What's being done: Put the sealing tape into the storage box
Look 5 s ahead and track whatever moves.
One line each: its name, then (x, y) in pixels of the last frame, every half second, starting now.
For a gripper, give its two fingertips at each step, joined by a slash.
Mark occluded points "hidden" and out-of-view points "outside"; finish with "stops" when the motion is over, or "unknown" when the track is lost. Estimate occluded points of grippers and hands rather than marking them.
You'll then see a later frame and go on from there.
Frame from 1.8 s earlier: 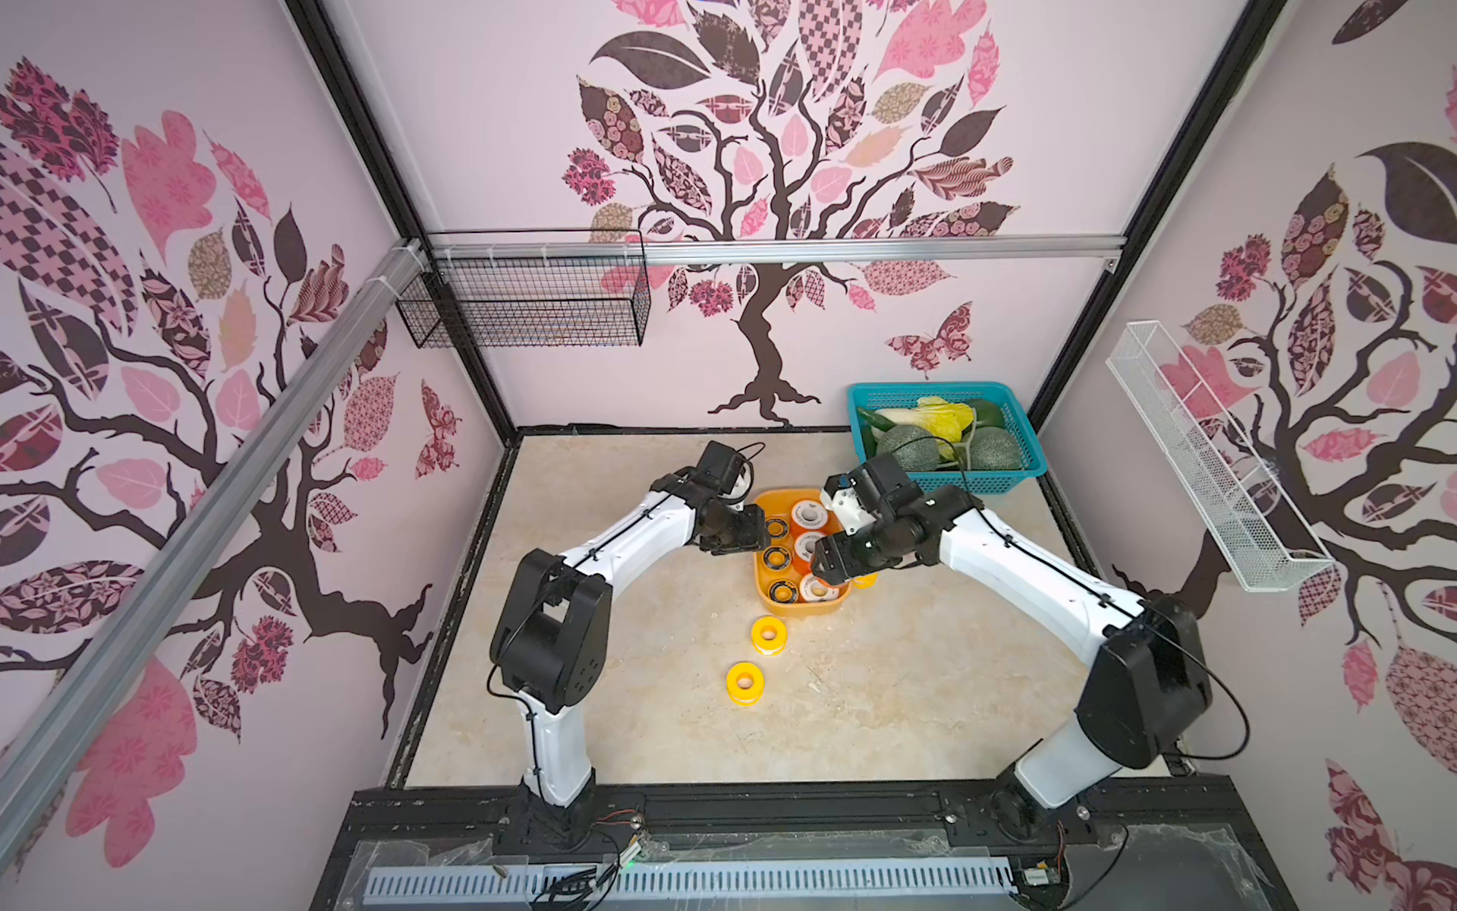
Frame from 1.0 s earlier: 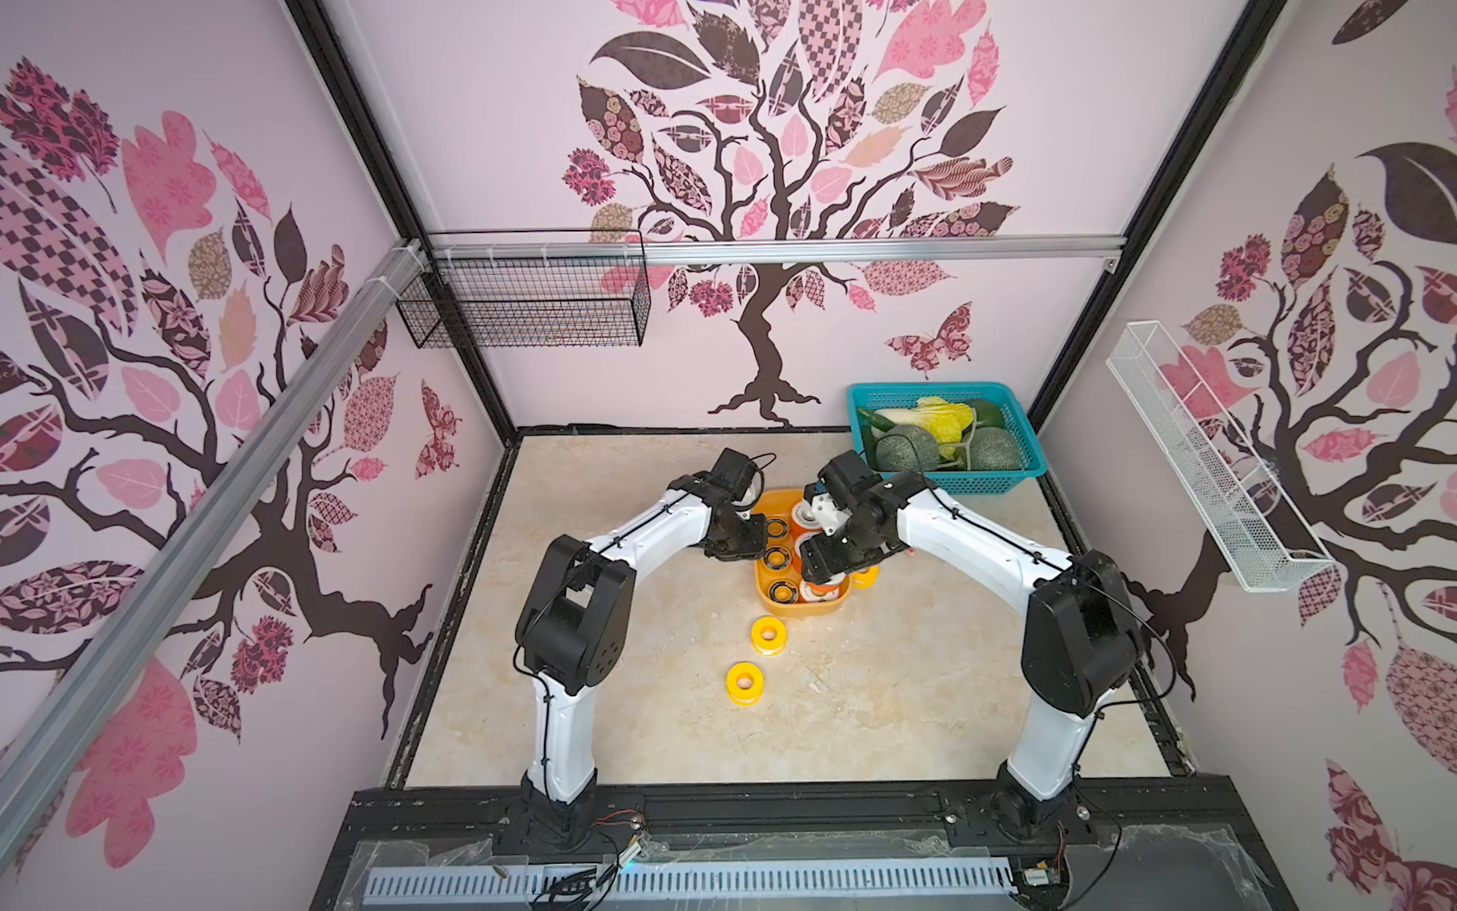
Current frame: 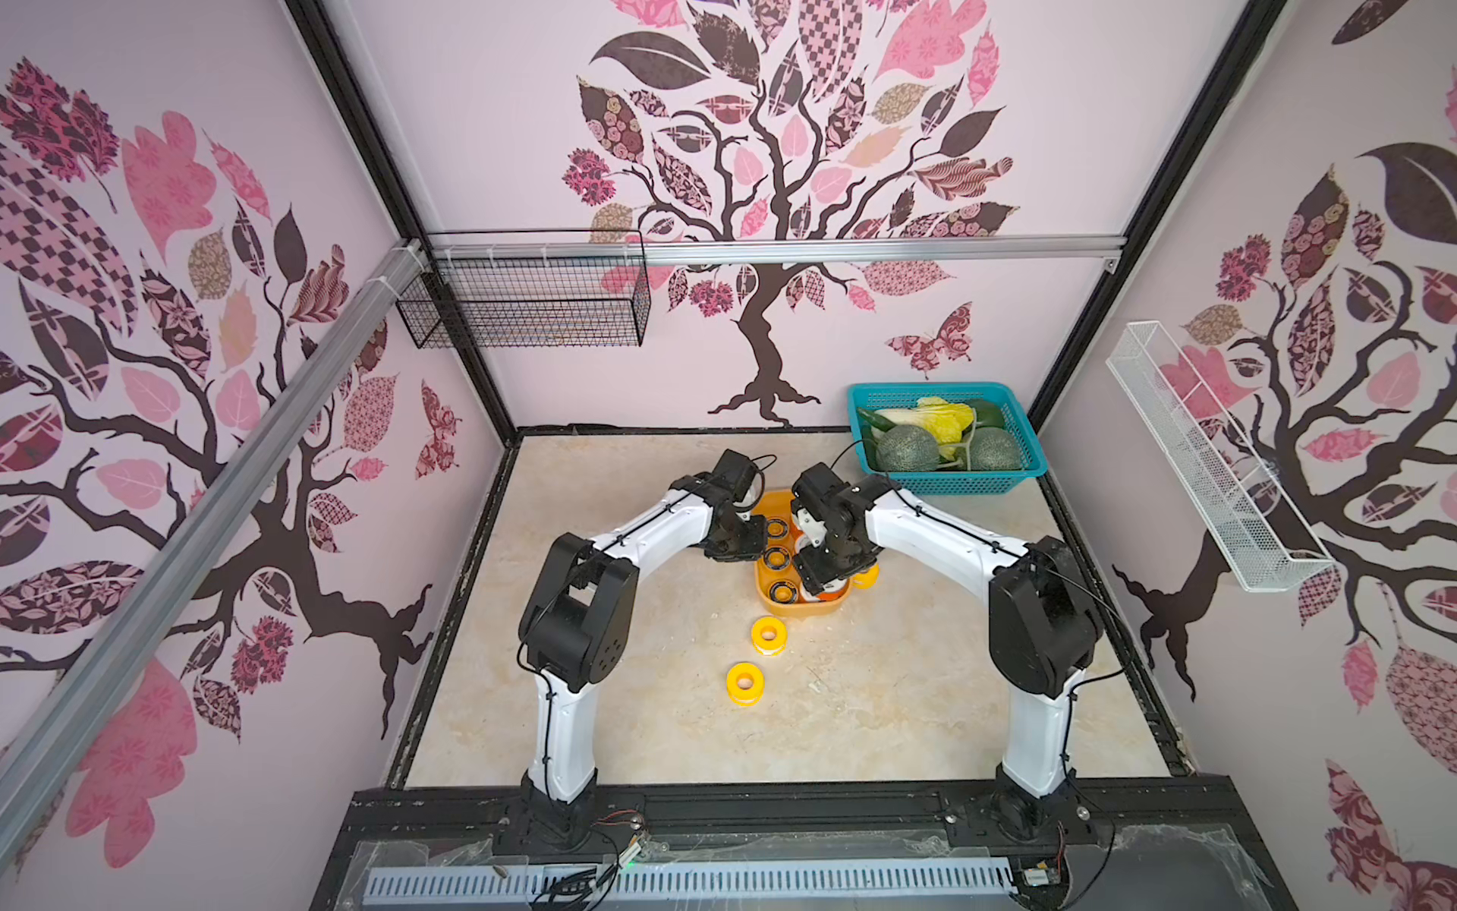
robot's left gripper: (752, 555)/(759, 554) (752, 555)/(759, 554) (753, 555)/(760, 554) (752, 555)/(760, 554) (749, 554)/(763, 554) (740, 523)/(774, 522) (703, 552)/(739, 555) (699, 628)/(740, 642) (726, 653)/(772, 681) (721, 671)/(765, 699) (727, 676)/(762, 698)
robot's right gripper: (806, 588)/(842, 569) (807, 591)/(842, 572) (806, 592)/(843, 572) (807, 591)/(845, 570) (804, 584)/(843, 566) (831, 548)/(873, 541) (851, 566)/(889, 569) (849, 573)/(885, 578) stops

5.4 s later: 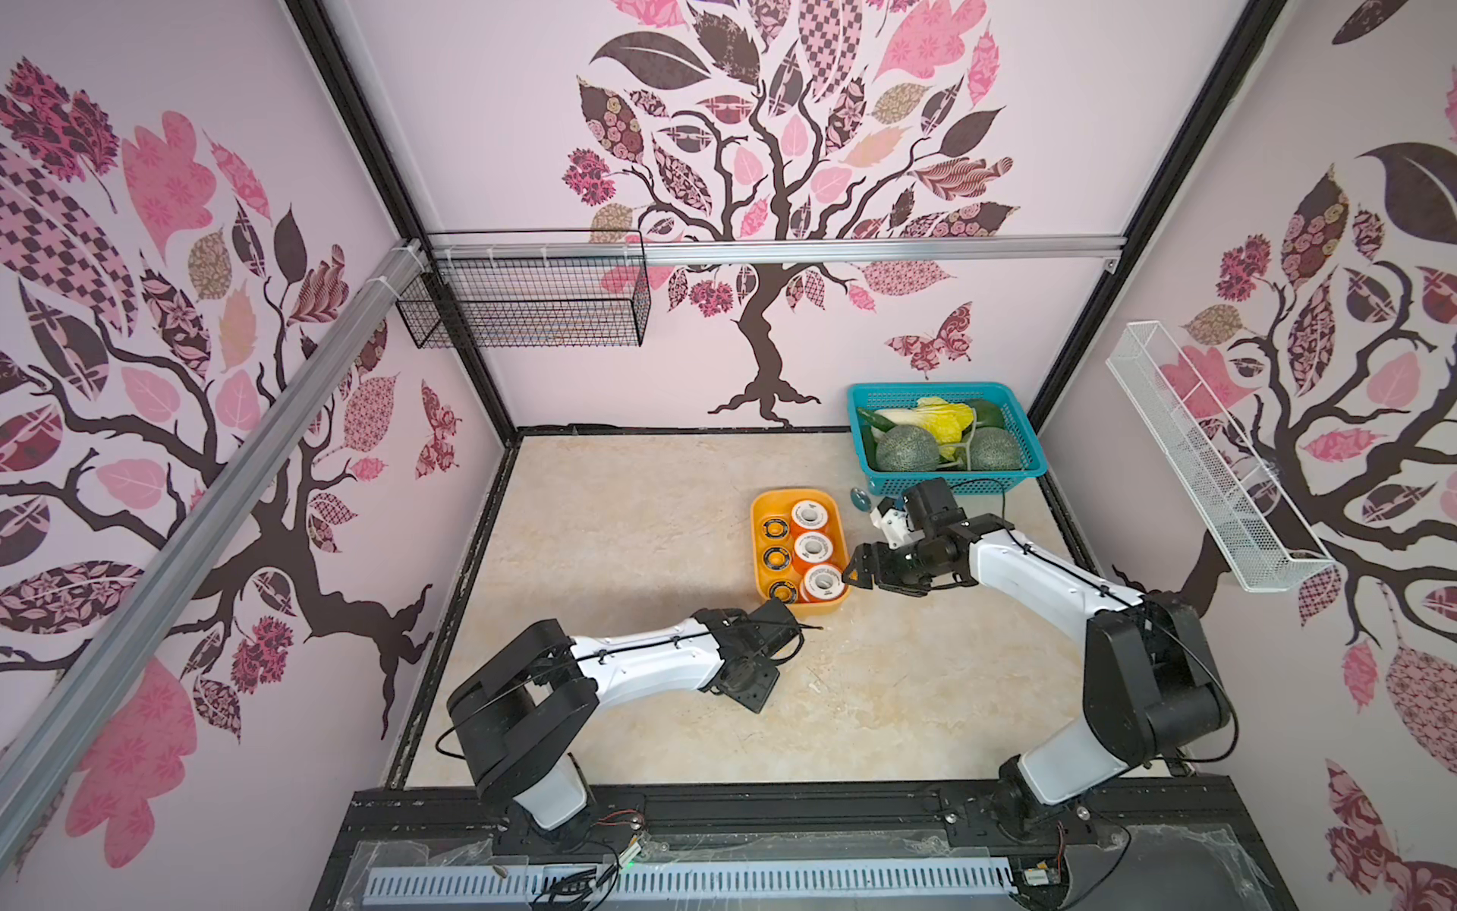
robot's left gripper: (731, 676)/(760, 694) (732, 673)/(761, 690) (730, 667)/(761, 683) (730, 628)/(763, 639) (746, 572)/(778, 583) (754, 532)/(785, 540) (761, 521)/(791, 529) (755, 512)/(785, 519) stops
robot's right gripper: (843, 578)/(879, 585) (842, 582)/(877, 589) (840, 577)/(875, 584) (840, 552)/(863, 556) (838, 543)/(851, 545) (838, 542)/(846, 544) stops

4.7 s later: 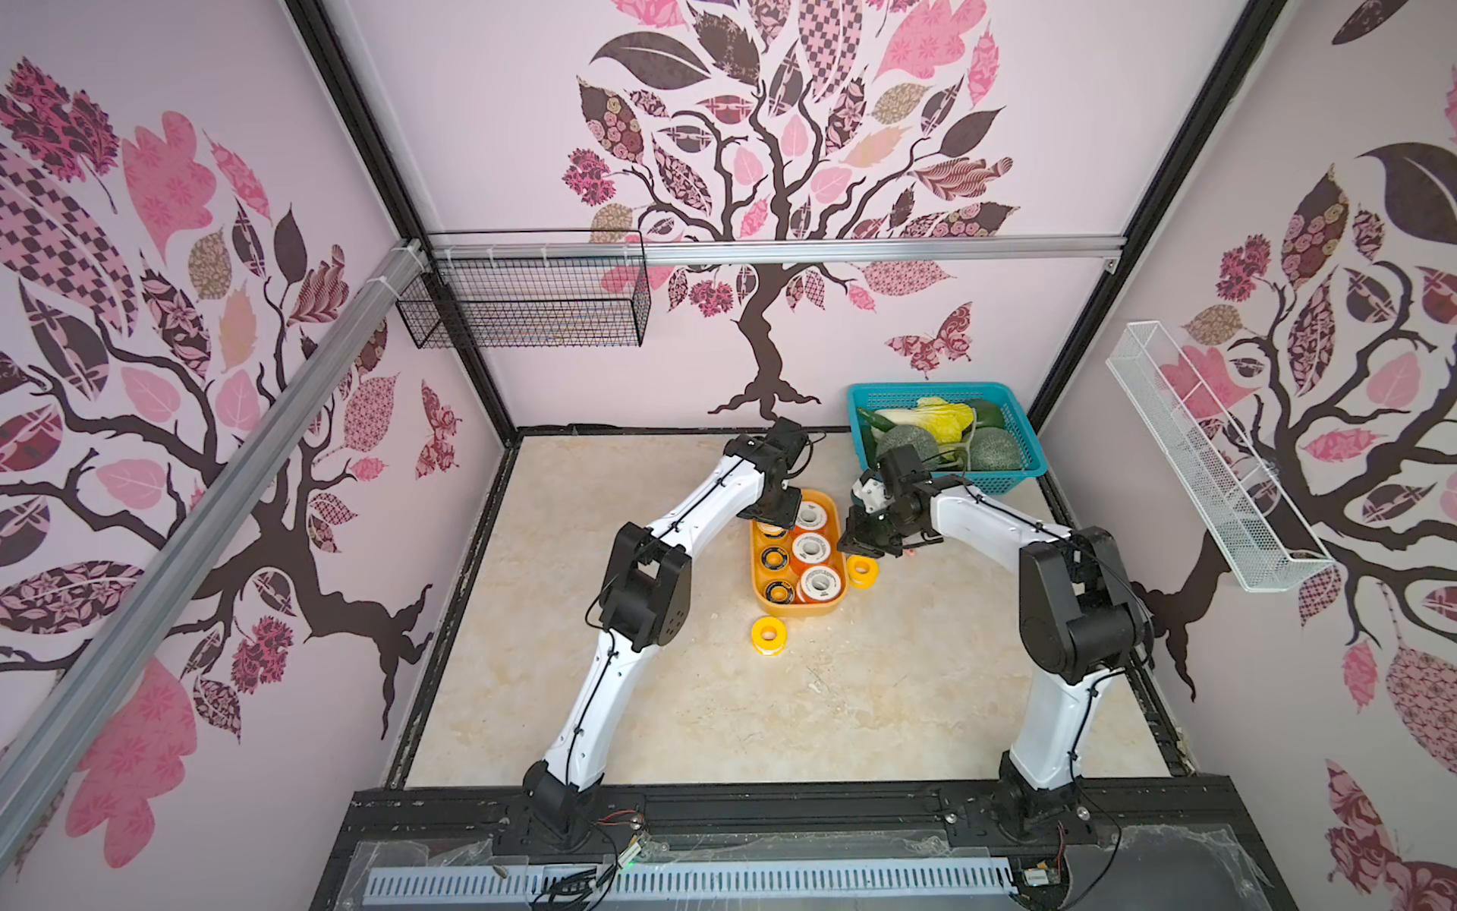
robot's left gripper: (756, 513)/(785, 520) (755, 509)/(785, 516) (754, 510)/(785, 517) (754, 509)/(788, 517) (752, 498)/(787, 505) (714, 492)/(751, 493) (683, 528)/(719, 525) stops
robot's right gripper: (836, 548)/(841, 549) (834, 550)/(840, 552) (834, 550)/(839, 552) (834, 550)/(839, 552) (833, 549)/(841, 552) (833, 545)/(849, 550) (854, 542)/(879, 547) (856, 558)/(889, 561) (845, 563)/(880, 562) stops

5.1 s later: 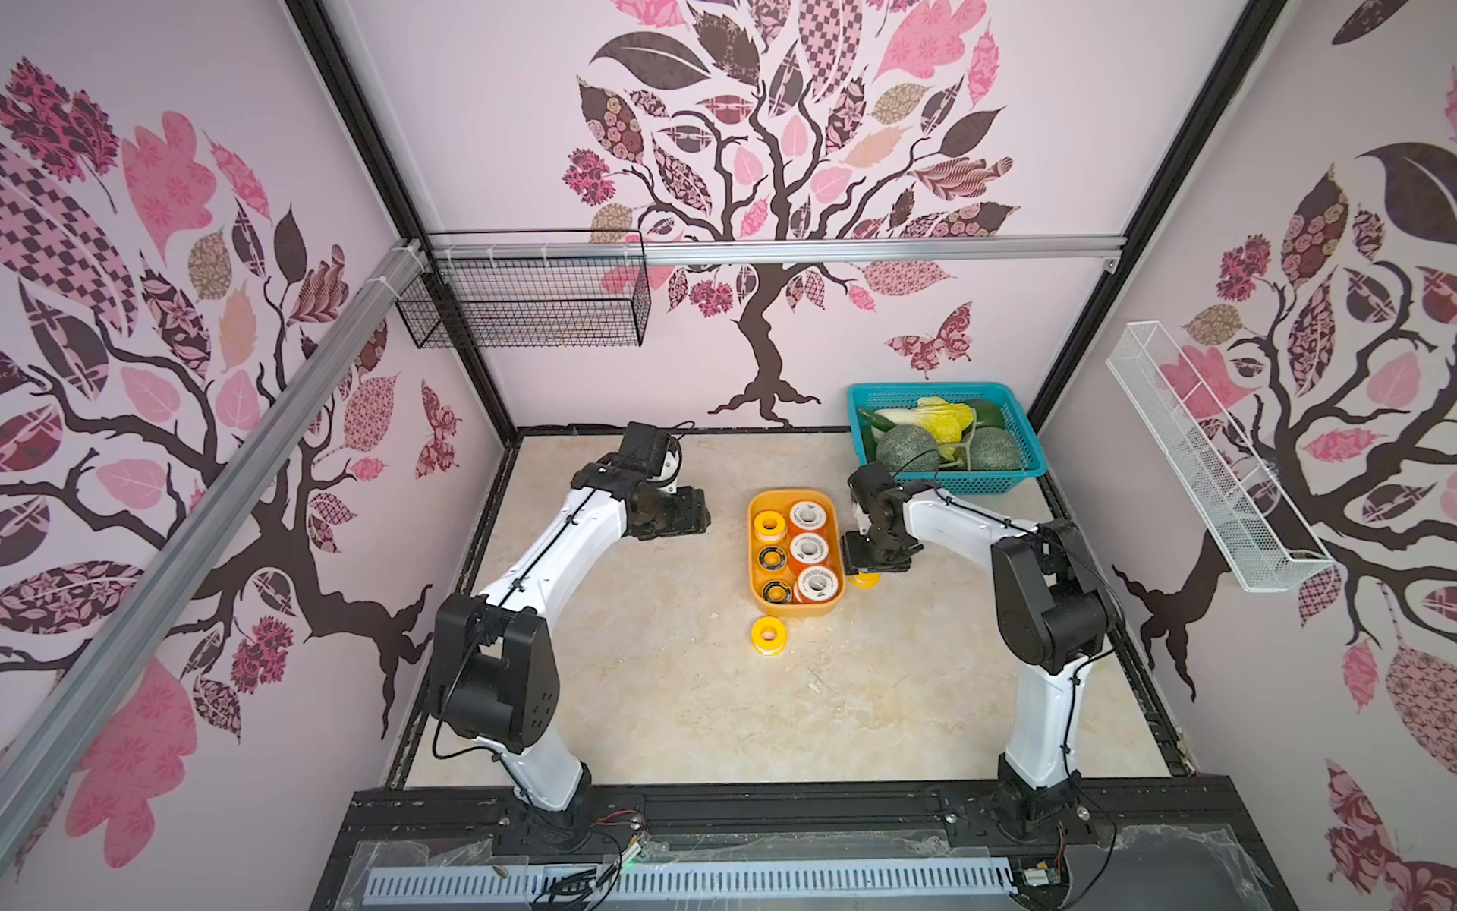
yellow tape roll: (863, 572) (863, 569) (876, 555) (865, 548) (847, 536) (809, 536) (787, 543) (776, 548) stops
robot's left gripper: (673, 525)/(709, 520) (673, 525)/(709, 520) (688, 536)/(719, 530) (728, 563)/(749, 559) (740, 567)/(749, 564) stops
robot's right gripper: (846, 571)/(879, 568) (849, 565)/(879, 565) (864, 547)/(894, 550) (852, 543)/(882, 548) (833, 528)/(861, 532) (792, 531)/(820, 530) (769, 542)/(797, 539) (763, 548)/(791, 542) stops

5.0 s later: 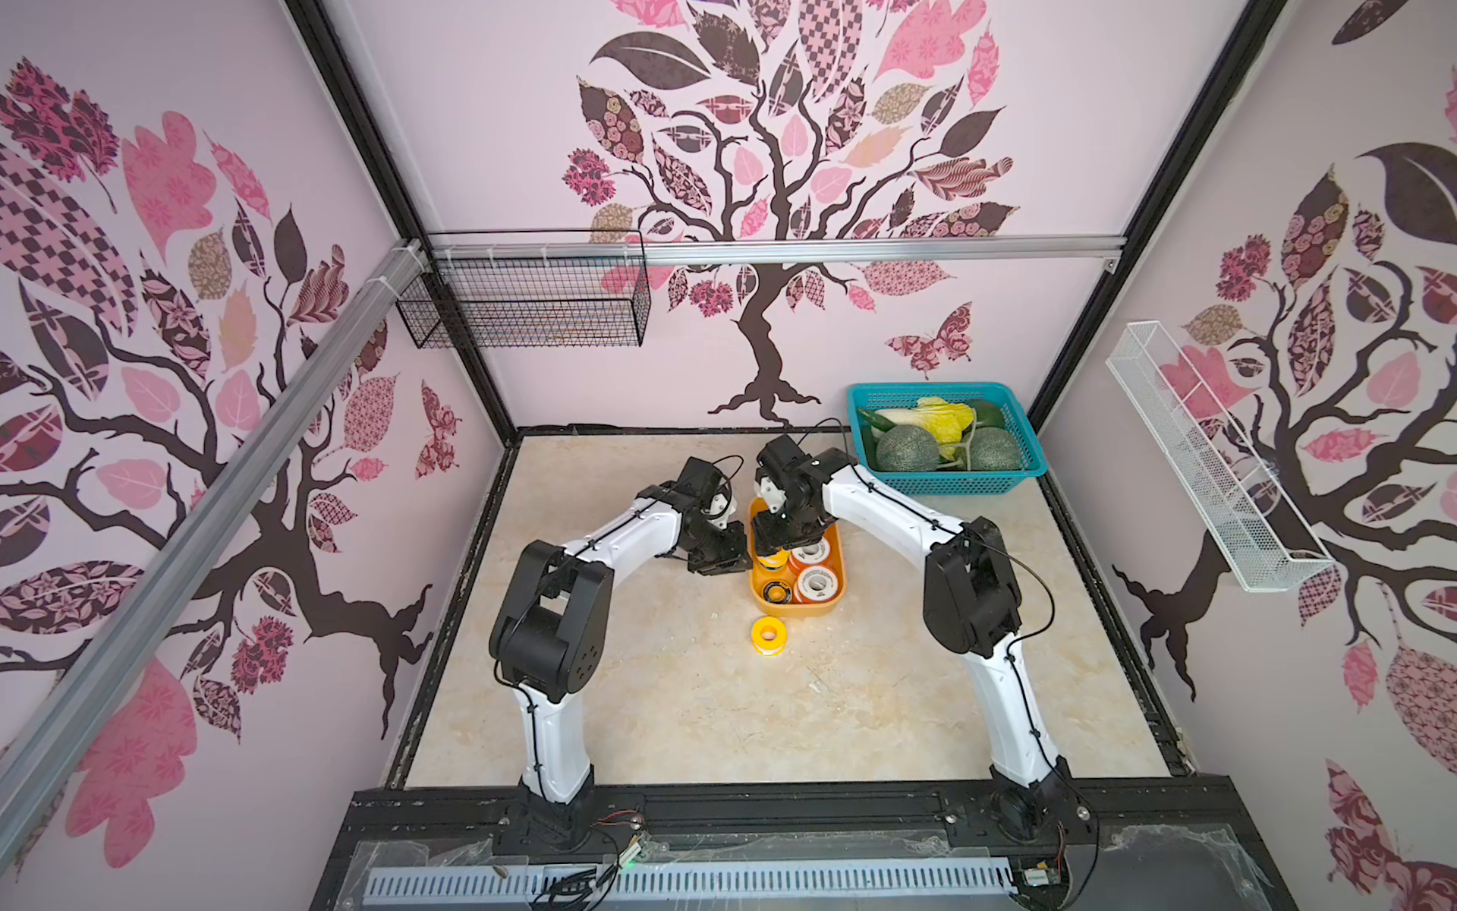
robot's left gripper: (744, 568)/(751, 566) (744, 569)/(752, 567) (744, 569)/(752, 567) (742, 570)/(753, 567) (729, 560)/(760, 554) (710, 565)/(744, 561) (731, 598)/(772, 611) (749, 624)/(793, 647) stops
robot's right gripper: (757, 552)/(786, 545) (755, 546)/(785, 538) (754, 547)/(785, 538) (755, 543)/(786, 534) (802, 519)/(833, 519) (845, 542)/(873, 549) (847, 549)/(873, 558) stops

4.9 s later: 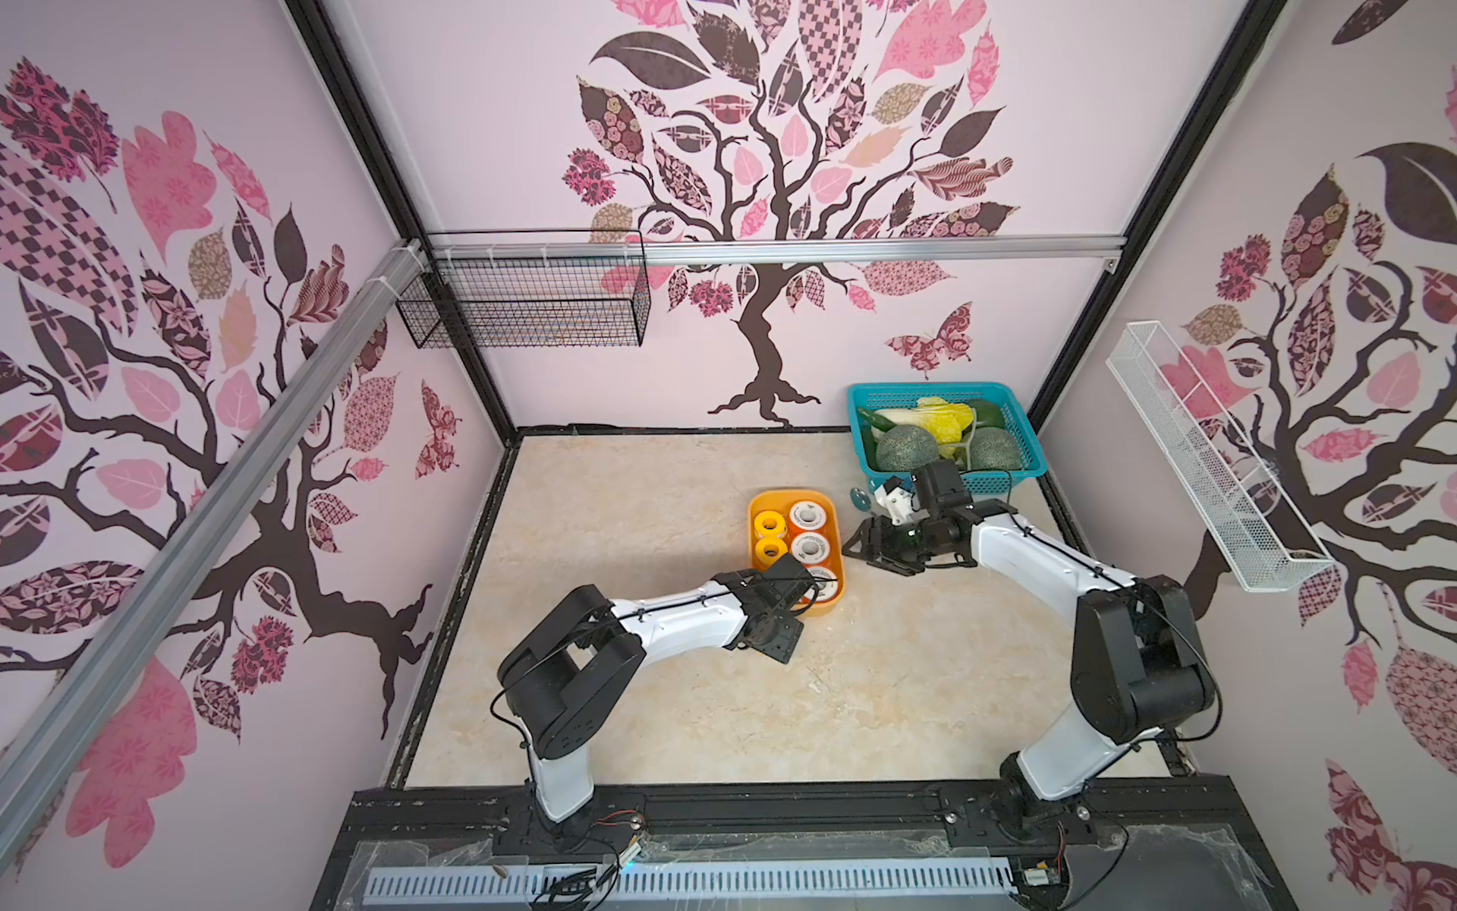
robot's left gripper: (752, 627)/(788, 644) (753, 627)/(783, 642) (750, 615)/(781, 629) (747, 599)/(779, 613) (751, 573)/(784, 586) stops

